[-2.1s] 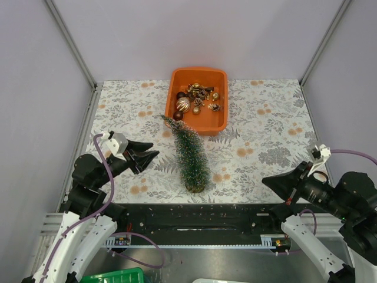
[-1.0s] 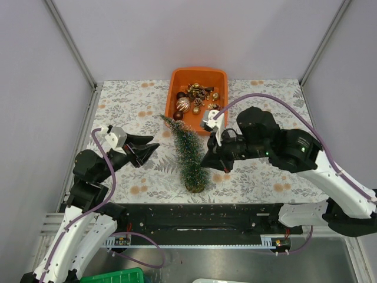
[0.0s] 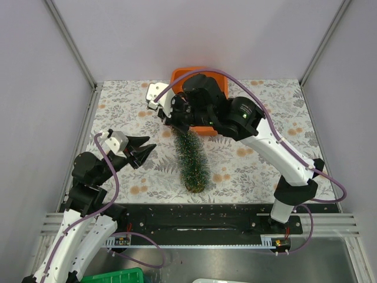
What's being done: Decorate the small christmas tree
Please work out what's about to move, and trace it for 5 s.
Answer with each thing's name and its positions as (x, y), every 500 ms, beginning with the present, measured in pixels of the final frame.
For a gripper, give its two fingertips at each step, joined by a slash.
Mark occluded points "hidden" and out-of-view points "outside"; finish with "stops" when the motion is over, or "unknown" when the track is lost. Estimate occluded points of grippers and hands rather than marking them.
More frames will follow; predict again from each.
robot's right gripper: (162, 120)/(162, 120) (158, 117)/(158, 117) (156, 107)/(156, 107) (156, 103)/(156, 103) (161, 95)/(161, 95) (200, 105)/(200, 105) (221, 120)/(221, 120) (212, 146)/(212, 146) (195, 153)/(195, 153) (182, 157)/(182, 157) (183, 154)/(186, 152)

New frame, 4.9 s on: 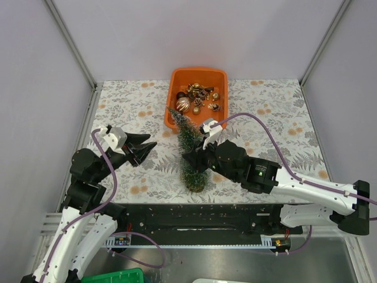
orange plastic tub: (197, 100) (197, 100) (197, 100) (197, 100) (197, 100) (204, 106) (213, 115) (222, 122) (227, 126) stops
white-tipped pinecone ornament: (199, 102) (199, 102) (199, 102) (199, 102) (199, 102) (205, 107) (214, 114) (221, 121) (225, 125) stops
small gold bauble: (196, 110) (196, 110) (196, 110) (196, 110) (196, 110) (203, 116) (211, 123) (220, 130) (232, 135) stops
robot's left gripper: (151, 135)/(157, 141) (147, 124)/(155, 131) (143, 108)/(158, 118) (134, 84)/(154, 87) (120, 80)/(141, 80) (126, 105)/(145, 107) (128, 109)/(147, 112) (134, 110)/(152, 116) (138, 117)/(156, 123) stops
robot's right gripper: (183, 155)/(186, 153) (183, 162)/(194, 156) (192, 169)/(207, 159) (214, 145)/(236, 138) (234, 84)/(251, 88) (222, 101)/(229, 103) (228, 109)/(231, 110) (250, 132)/(254, 133) (260, 104)/(276, 110) (285, 105)/(300, 110) (289, 102)/(301, 107)

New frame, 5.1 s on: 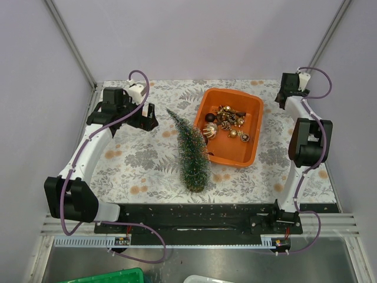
robot's left gripper: (141, 117)/(158, 123) (141, 121)/(157, 128) (143, 121)/(159, 127) (151, 118)/(166, 125) (162, 128)/(175, 136) (159, 124)/(172, 130) (159, 126)/(172, 131) (156, 124)/(170, 130) (154, 122)/(169, 129) stops
robot's right gripper: (284, 101)/(297, 107) (254, 105)/(270, 108) (252, 126)/(271, 131) (260, 110)/(279, 116) (260, 112)/(278, 117) (233, 104)/(248, 112) (223, 121)/(236, 128) (221, 126)/(232, 131) (223, 128)/(231, 132) (219, 122)/(231, 128) (221, 126)/(229, 129)

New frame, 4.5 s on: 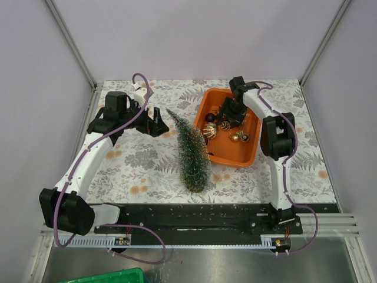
white-tipped pinecone ornament: (226, 126) (227, 127) (227, 118) (226, 102) (206, 96) (187, 92) (170, 93) (166, 94) (165, 96) (168, 98) (168, 99)
robot's right gripper: (219, 123)/(231, 128) (221, 126)/(229, 130) (225, 119)/(232, 123) (224, 102)/(230, 106) (209, 87)/(213, 90) (185, 92)/(189, 94) (168, 94)/(172, 95) (166, 96)/(170, 97) (164, 97)/(168, 97) (168, 100)/(171, 100) (168, 101)/(172, 101)

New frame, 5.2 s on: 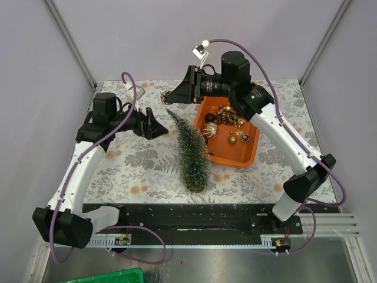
white-tipped pinecone ornament: (167, 98) (167, 99) (168, 100) (168, 101) (173, 109) (176, 115) (169, 121) (164, 123) stops
robot's left gripper: (156, 124)/(168, 130) (156, 124)/(168, 131) (156, 124)/(168, 130) (156, 125)/(168, 131) (156, 125)/(168, 131) (155, 125)/(168, 131) (155, 125)/(168, 131) (154, 125)/(167, 131) (149, 130)/(163, 137) (148, 135)/(161, 143) (148, 136)/(161, 143)
robot's right gripper: (166, 99)/(170, 99) (166, 101)/(170, 101) (166, 103)/(170, 102) (168, 104)/(171, 103) (173, 114)/(176, 112) (178, 120)/(182, 117) (179, 121)/(186, 116) (192, 113)/(203, 105) (232, 86)/(246, 90) (236, 121)/(249, 124) (231, 138)/(241, 142)

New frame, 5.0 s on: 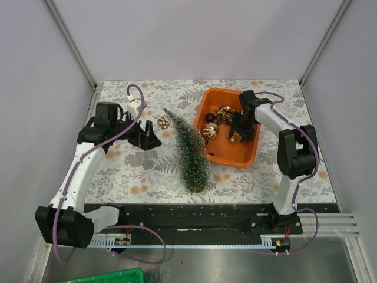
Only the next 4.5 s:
small gold bauble: (232, 140) (232, 140) (232, 139) (232, 137) (233, 129) (233, 126) (233, 127) (233, 127) (232, 127) (235, 122)
robot's right gripper: (230, 138)/(240, 142) (227, 136)/(237, 140) (226, 137)/(237, 140) (229, 141)/(235, 143) (230, 129)/(235, 131) (226, 130)/(237, 133) (228, 127)/(239, 131) (228, 125)/(239, 128) (230, 128)/(237, 130) (232, 122)/(239, 125)

